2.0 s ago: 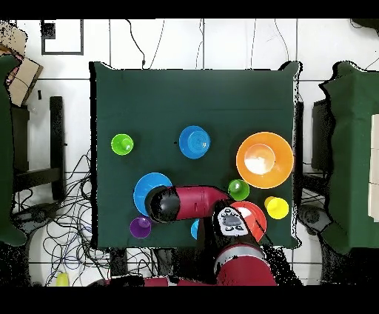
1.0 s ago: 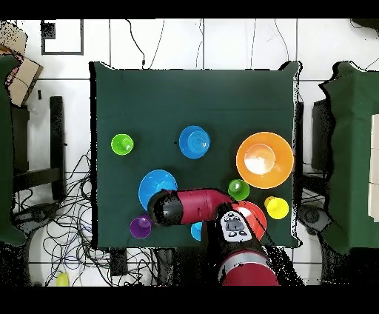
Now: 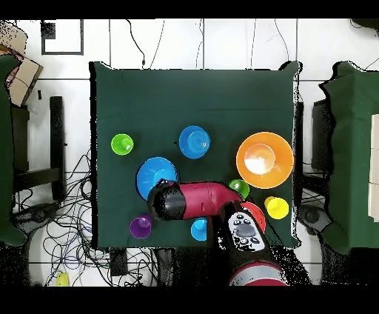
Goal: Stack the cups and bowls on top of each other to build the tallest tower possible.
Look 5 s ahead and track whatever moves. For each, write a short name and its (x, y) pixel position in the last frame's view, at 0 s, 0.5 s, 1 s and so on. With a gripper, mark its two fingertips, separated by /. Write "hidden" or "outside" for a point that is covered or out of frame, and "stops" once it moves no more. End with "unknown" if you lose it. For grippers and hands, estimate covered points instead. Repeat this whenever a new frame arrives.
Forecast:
blue bowl: (157, 179) (156, 176) (153, 169) (155, 164) (158, 159) (160, 152) (162, 145) (162, 142) (168, 137) (172, 132) (180, 131)
gripper: (175, 188)/(175, 188) (174, 184)/(174, 184) (173, 178)/(173, 178) (173, 173)/(173, 173) (177, 168)/(177, 168) (179, 162)/(179, 162) (181, 155)/(181, 155) (181, 152)/(181, 152) (187, 148)/(187, 148) (191, 143)/(191, 143) (198, 143)/(198, 143)

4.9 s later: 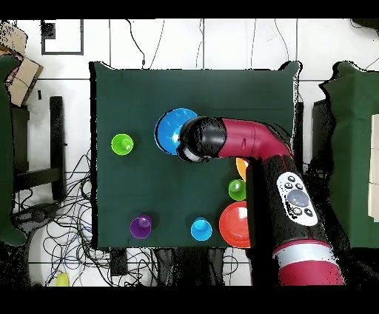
blue bowl: (178, 132) (187, 130) (189, 132) (190, 135) (189, 136) (187, 138) (187, 139) (192, 140) (194, 142) (194, 139) (193, 139)
gripper: (197, 143)/(197, 143) (206, 143)/(206, 143) (208, 144)/(208, 144) (208, 148)/(208, 148) (206, 149)/(206, 149) (204, 150)/(204, 150) (204, 151)/(204, 151) (209, 153)/(209, 153) (212, 152)/(212, 152) stops

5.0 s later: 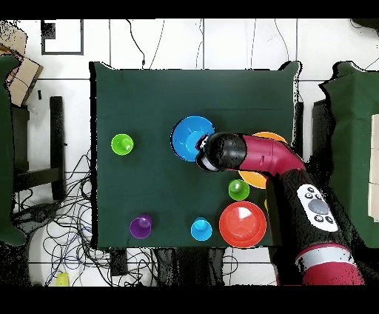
gripper: (211, 149)/(211, 149) (210, 149)/(210, 149) (210, 149)/(210, 149) (210, 149)/(210, 149) (208, 152)/(208, 152) (208, 152)/(208, 152) (208, 152)/(208, 152) (208, 152)/(208, 152) (208, 152)/(208, 152) (207, 151)/(209, 153) (203, 149)/(211, 156)

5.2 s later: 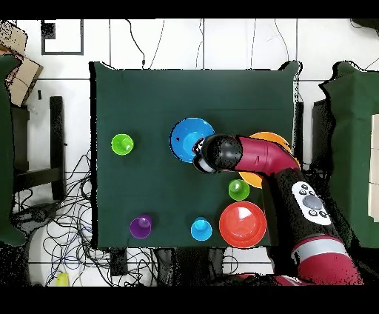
gripper: (203, 149)/(211, 156) (203, 149)/(211, 156) (200, 145)/(209, 152) (199, 141)/(209, 148) (203, 143)/(214, 151) (205, 142)/(216, 150) (205, 136)/(216, 144) (206, 135)/(217, 142) (208, 133)/(219, 141) (210, 133)/(221, 141) (213, 148)/(224, 156)

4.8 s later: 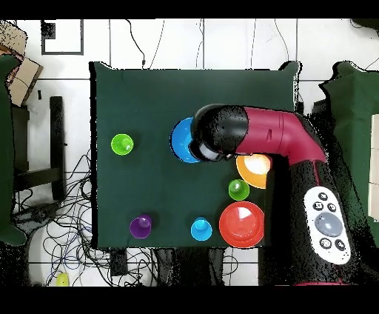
gripper: (211, 140)/(222, 148) (212, 159)/(223, 168) (206, 179)/(217, 187) (209, 193)/(220, 201) (215, 195)/(226, 203) (213, 197)/(223, 203) (211, 200)/(221, 206) (214, 203)/(224, 209) (218, 210)/(227, 216) (219, 216)/(228, 222) (217, 223)/(226, 228)

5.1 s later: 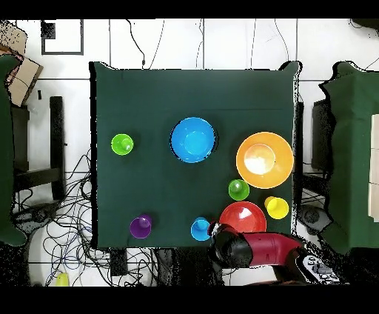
red bowl: (243, 224) (242, 224) (241, 223) (240, 223) (241, 223) (243, 222) (244, 222) (249, 225) stops
gripper: (216, 223)/(226, 228) (214, 227)/(223, 232) (215, 227)/(224, 232) (215, 227)/(224, 232) (217, 225)/(226, 230) (218, 222)/(227, 227) (220, 218)/(228, 224) (226, 217)/(229, 219) (227, 217)/(230, 219) (228, 215)/(231, 217) (231, 212)/(232, 213)

